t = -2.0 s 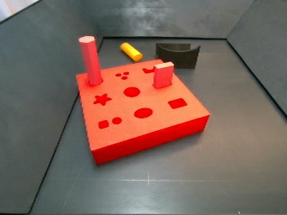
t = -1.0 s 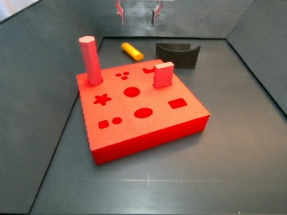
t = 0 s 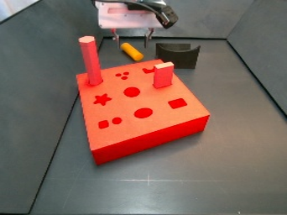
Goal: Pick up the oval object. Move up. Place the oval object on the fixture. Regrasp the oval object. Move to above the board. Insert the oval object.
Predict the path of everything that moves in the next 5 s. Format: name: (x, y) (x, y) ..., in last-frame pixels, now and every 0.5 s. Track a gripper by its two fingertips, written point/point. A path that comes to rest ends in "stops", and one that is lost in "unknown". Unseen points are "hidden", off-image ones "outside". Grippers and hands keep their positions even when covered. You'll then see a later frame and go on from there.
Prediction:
yellow oval peg: (132, 52) (132, 52) (132, 52) (131, 52) (129, 52) (127, 50) (127, 41) (127, 29) (127, 14) hidden hidden
gripper: (145, 48)/(121, 49) (142, 53)/(119, 55) (141, 56)/(118, 59) (135, 57)/(124, 58) (134, 56)/(124, 57) (134, 55)/(123, 56) (134, 45)/(123, 46) (134, 33)/(123, 34) (134, 19)/(122, 20) (133, 3)/(121, 4) (144, 1)/(130, 2)

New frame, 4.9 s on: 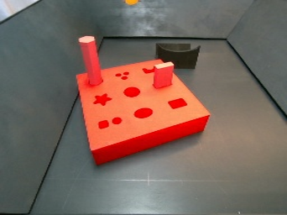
yellow oval peg: hidden hidden (160, 0) (169, 1) (176, 2) (179, 2) (178, 15) (177, 36) (176, 48) stops
gripper: (141, 1)/(127, 2) (155, 3)/(141, 4) (168, 4)/(153, 5) (178, 5)/(164, 7) (186, 5)/(172, 7) (190, 5)/(176, 6) (187, 18)/(174, 18) (186, 41)/(173, 40) (190, 53)/(168, 52) (196, 38)/(168, 37) (200, 19)/(170, 18)

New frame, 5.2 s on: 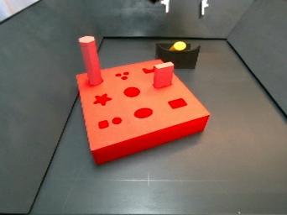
gripper: (201, 17)/(171, 16) (207, 1)/outside (206, 3)/outside (204, 2)/outside outside outside outside (196, 8)/(166, 6) (191, 30)/(164, 29) (189, 45)/(163, 46) (190, 48)/(164, 48)

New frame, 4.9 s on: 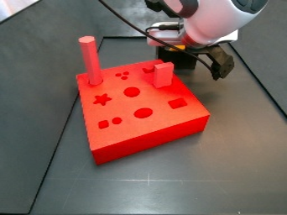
yellow oval peg: (175, 50) (176, 49) (182, 27) hidden hidden hidden hidden hidden hidden hidden (145, 12)
gripper: (190, 48)/(164, 48) (184, 45)/(172, 46) (189, 27)/(176, 28) (195, 3)/(180, 3) outside outside outside outside outside outside outside

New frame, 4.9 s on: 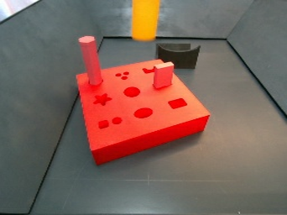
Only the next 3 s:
yellow oval peg: (146, 5) (144, 40) (142, 59) (139, 77) (138, 89) (141, 92) (147, 95)
gripper: outside (157, 34)/(133, 36) (151, 65)/(130, 69) (150, 76)/(129, 80) (149, 80)/(129, 84) (150, 83)/(131, 87) (158, 88)/(140, 92)

